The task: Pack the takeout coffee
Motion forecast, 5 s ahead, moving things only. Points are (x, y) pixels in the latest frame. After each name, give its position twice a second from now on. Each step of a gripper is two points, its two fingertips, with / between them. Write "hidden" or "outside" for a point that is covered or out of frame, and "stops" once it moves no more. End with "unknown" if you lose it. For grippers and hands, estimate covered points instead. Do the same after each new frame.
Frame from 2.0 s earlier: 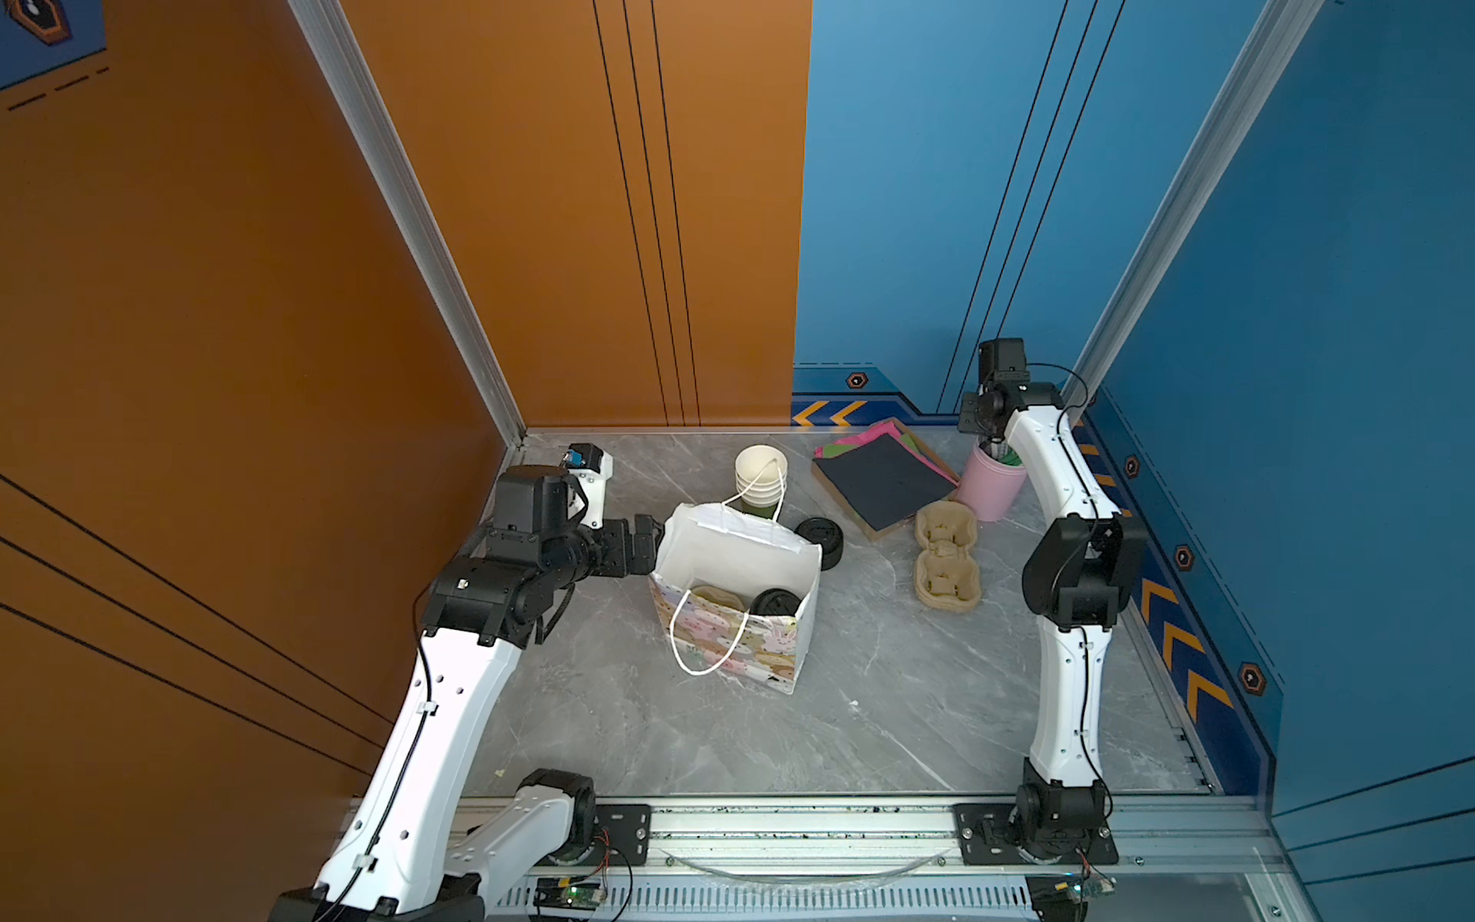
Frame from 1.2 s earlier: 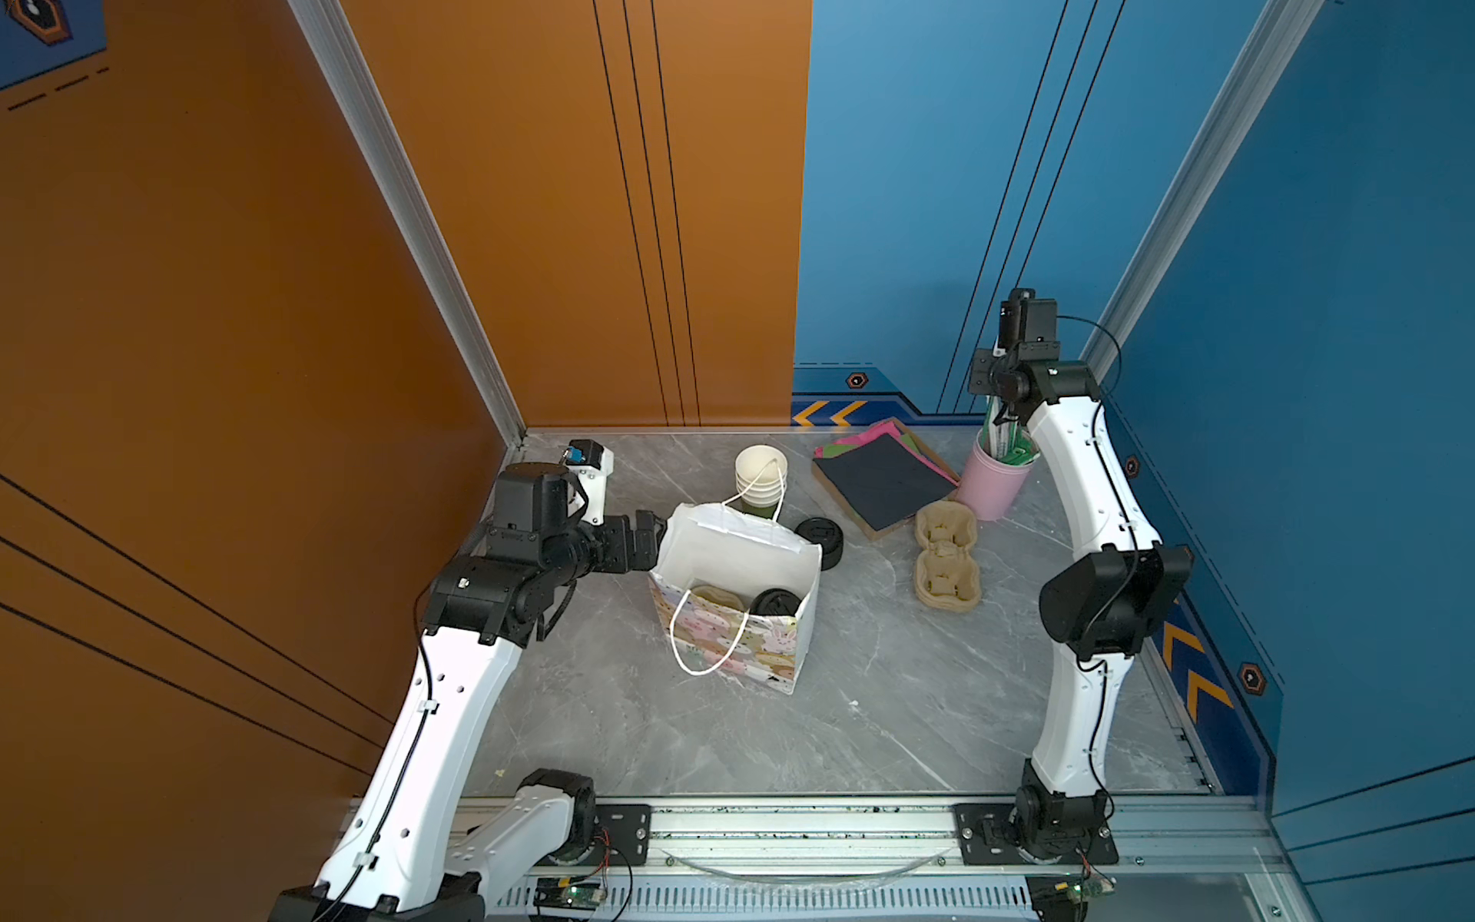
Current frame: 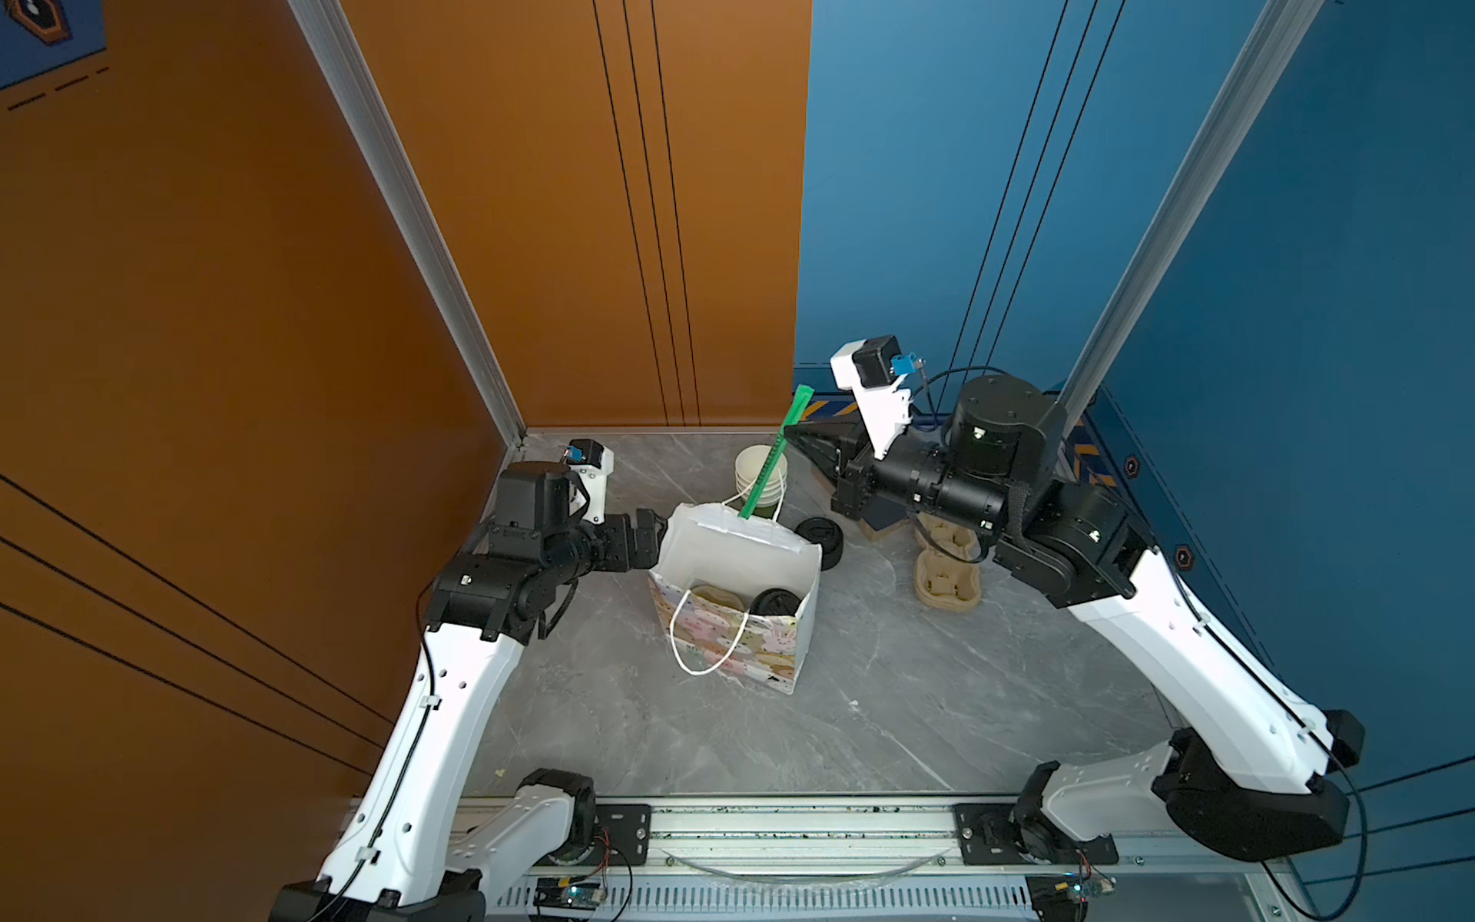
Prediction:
green wrapped straw: (774, 452) (733, 514) (703, 567) stops
robot's right gripper: (786, 431)/(788, 430) (721, 527)/(722, 525) (701, 546)/(702, 545) (688, 560)/(707, 538) (807, 448)/(849, 424) (867, 500)/(914, 479) (869, 530)/(897, 505) (879, 520)/(884, 514) (883, 501)/(884, 501) (858, 487)/(859, 486) (892, 477)/(893, 477)

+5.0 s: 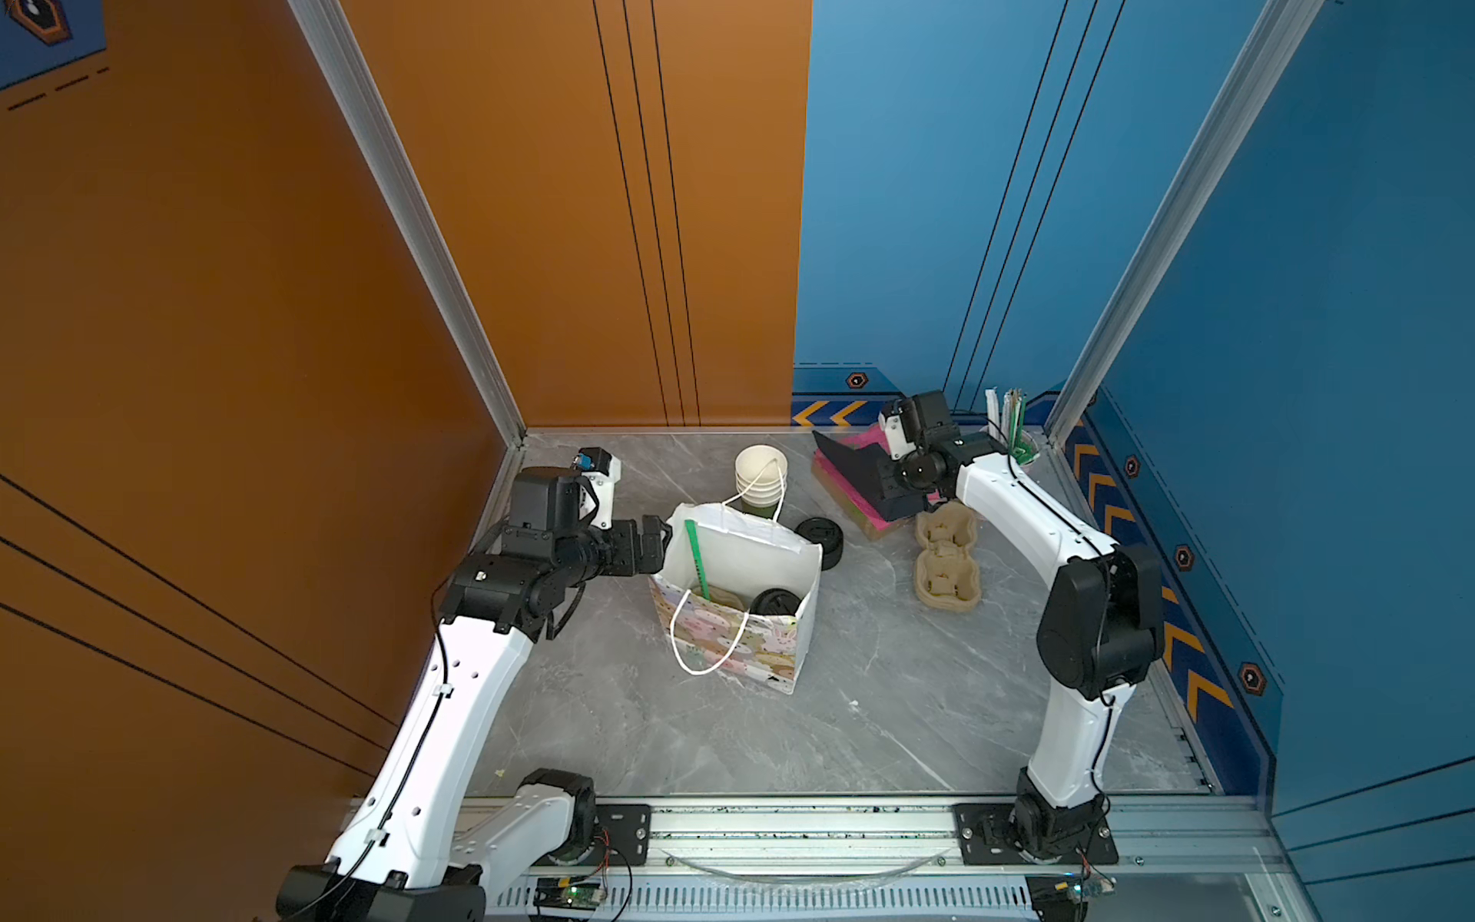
dark gray napkin: (876, 473) (881, 476) (885, 479) (885, 479) (887, 481) (887, 482) (884, 480) (888, 453) (891, 410) (849, 426) (802, 475)
robot's left gripper: (612, 527)/(671, 529) (612, 527)/(671, 529) (612, 527)/(671, 529) (612, 527)/(671, 529) (612, 524)/(671, 526) (611, 523)/(670, 526) (611, 524)/(670, 526) (611, 524)/(670, 527) (614, 502)/(674, 514) (664, 441)/(712, 496) (710, 414)/(741, 486)
robot's right gripper: (888, 478)/(889, 478) (913, 486)/(915, 486) (926, 493)/(927, 492) (915, 489)/(941, 484) (861, 462)/(902, 446) (859, 486)/(888, 471) (863, 487)/(876, 480) (872, 472)/(873, 471) (908, 380)/(909, 379) (857, 423)/(858, 422) (815, 476)/(815, 474)

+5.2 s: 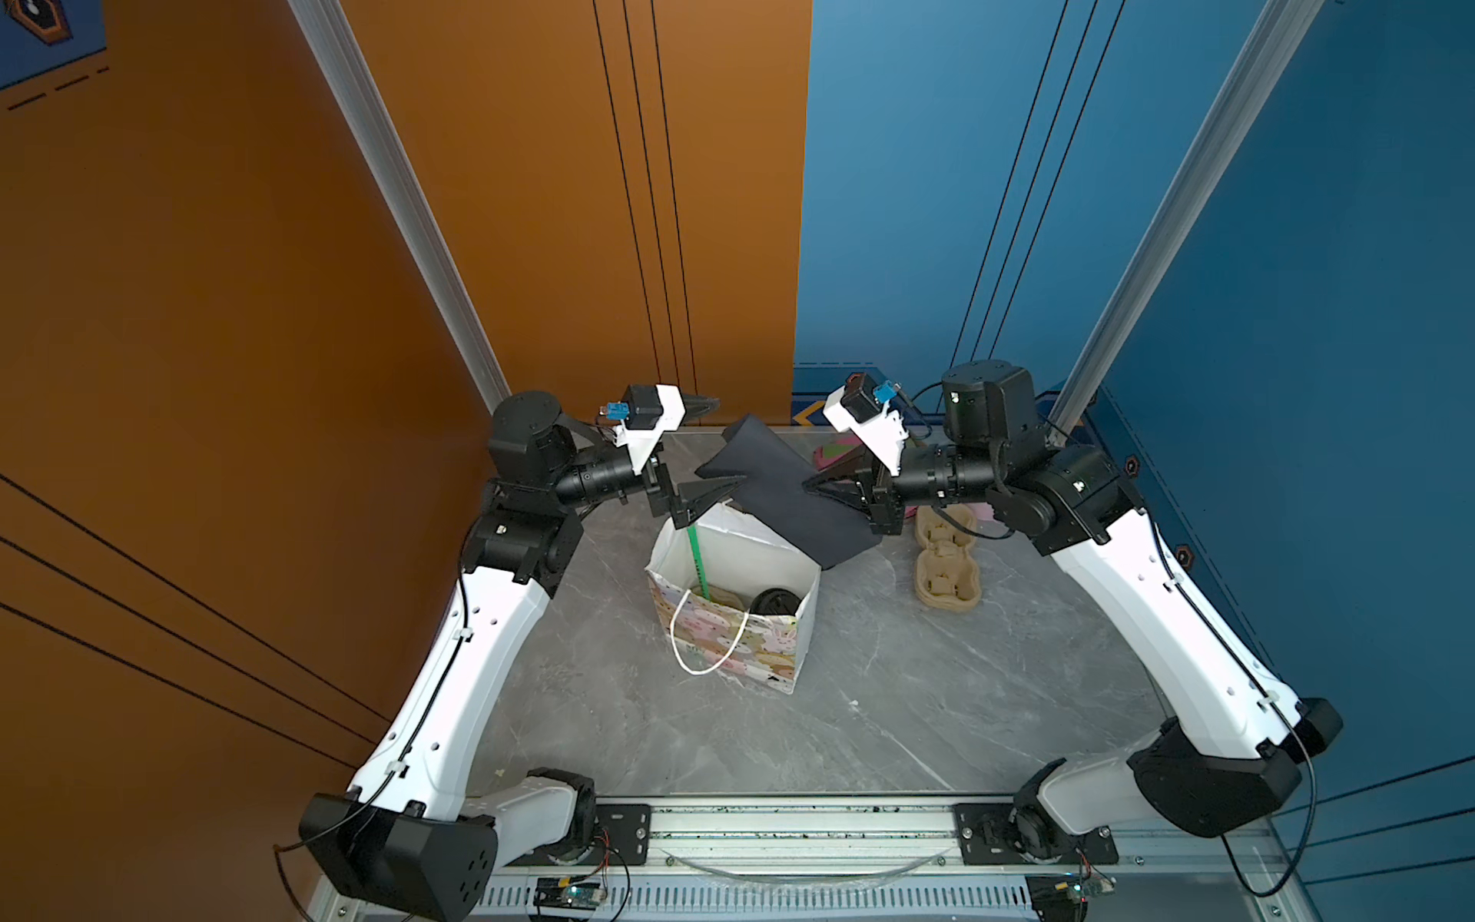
dark gray napkin: (788, 491) (781, 502) (774, 509) (777, 512) (742, 489) (719, 479) (717, 491) (732, 543) (725, 558) (733, 562) (737, 567)
robot's left gripper: (720, 412)/(744, 488) (734, 426)/(737, 506) (740, 465)/(738, 489) (732, 469)/(732, 469) (706, 450)/(706, 450) (679, 446)/(679, 446) (683, 452)/(683, 452) (716, 497)/(716, 497) (715, 507)/(715, 507) (732, 532)/(732, 532) (735, 537)/(735, 537)
robot's right gripper: (805, 487)/(806, 485) (794, 499)/(794, 497) (786, 501)/(787, 500) (785, 500)/(785, 498) (779, 499)/(787, 478) (756, 510)/(762, 496) (746, 523)/(748, 518) (749, 542)/(760, 524) (772, 541)/(801, 499) (794, 535)/(831, 491) (800, 533)/(838, 490)

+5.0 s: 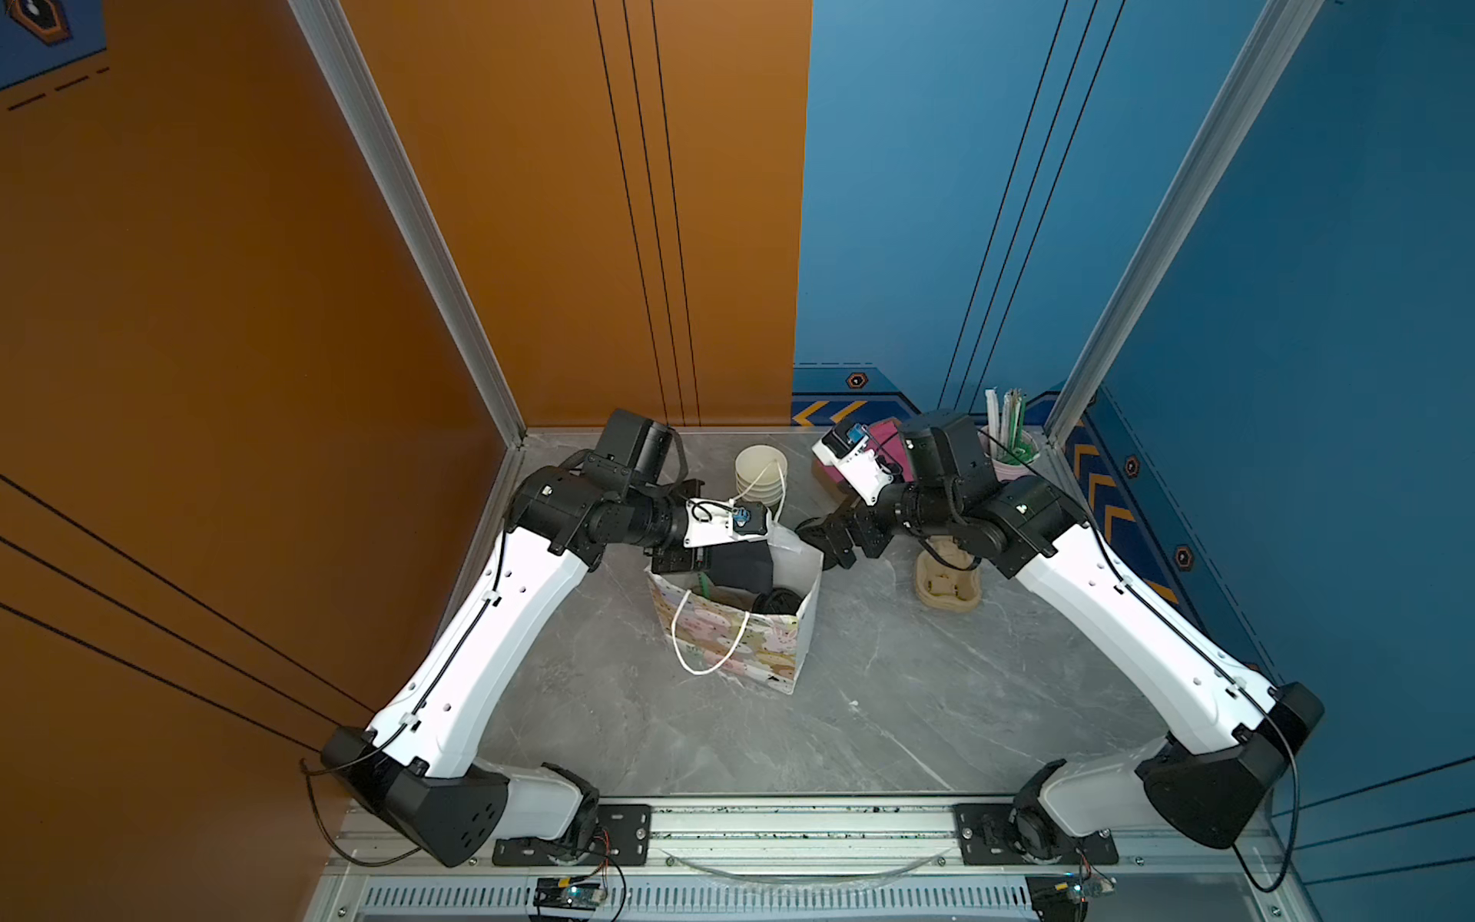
robot's left gripper: (735, 537)/(735, 537) (715, 526)/(715, 526) (728, 537)/(728, 537) (737, 548)/(737, 548) (740, 554)/(739, 554) (744, 529)/(740, 574) (694, 436)/(730, 504) (544, 473)/(611, 479) (522, 536)/(579, 518) (535, 548)/(592, 532) (543, 548)/(603, 538)
robot's right gripper: (800, 533)/(838, 490) (799, 537)/(836, 494) (799, 541)/(836, 498) (801, 546)/(839, 504) (803, 548)/(841, 506) (806, 548)/(844, 506) (823, 531)/(866, 489) (932, 489)/(995, 483) (986, 532)/(1048, 544) (982, 559)/(1040, 572) (962, 545)/(1016, 553)

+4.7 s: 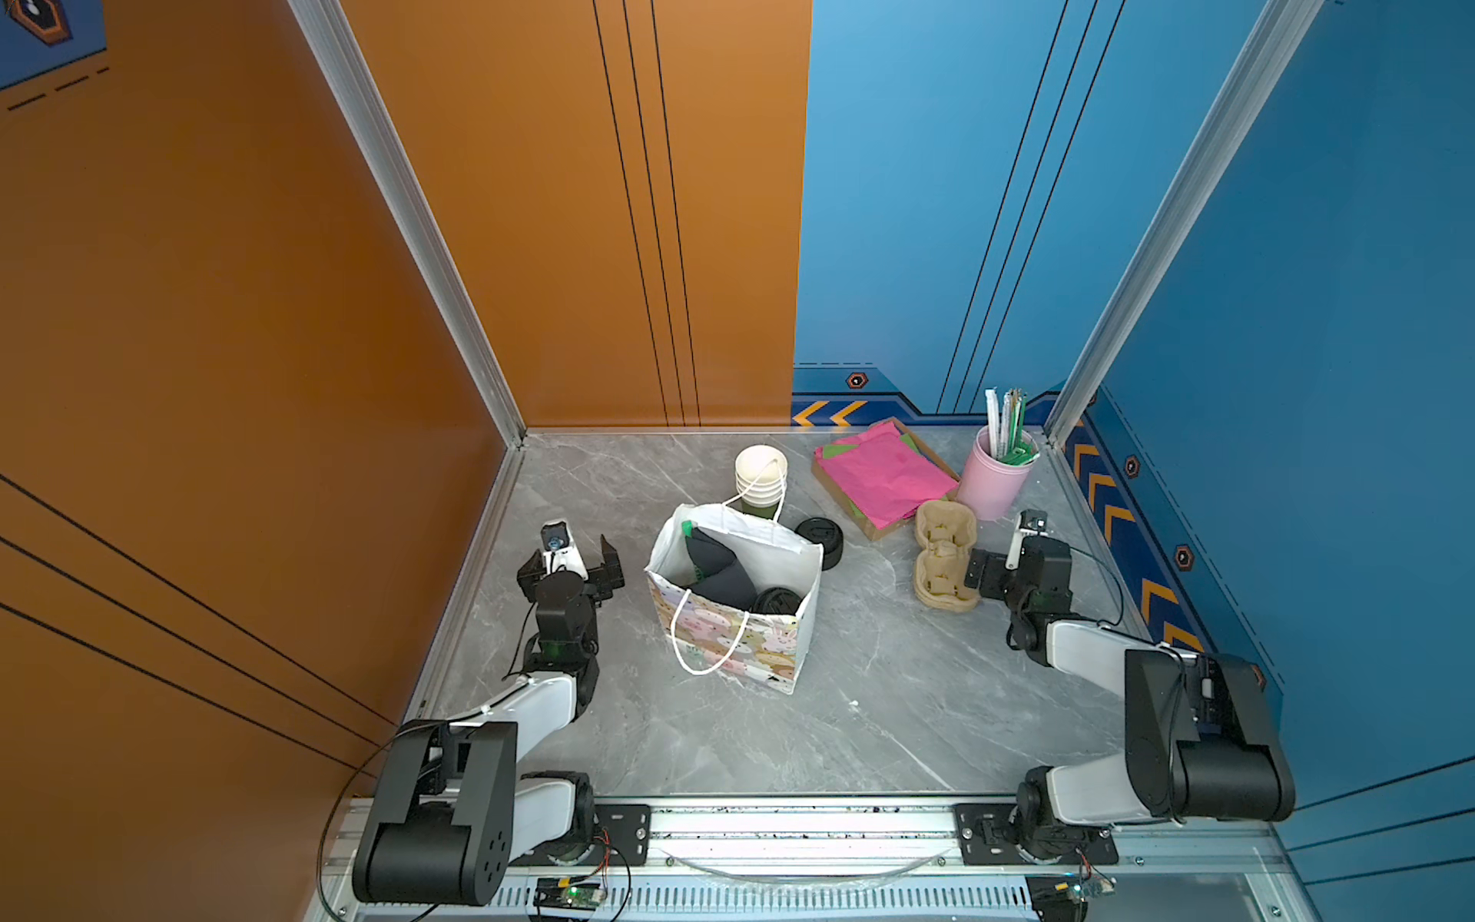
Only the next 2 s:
robot's left gripper: (541, 547)/(600, 534) (542, 551)/(603, 541) (556, 568)/(614, 561) (573, 555)/(628, 552) (568, 551)/(622, 545)
robot's right gripper: (975, 554)/(1033, 564) (955, 542)/(1009, 548) stops

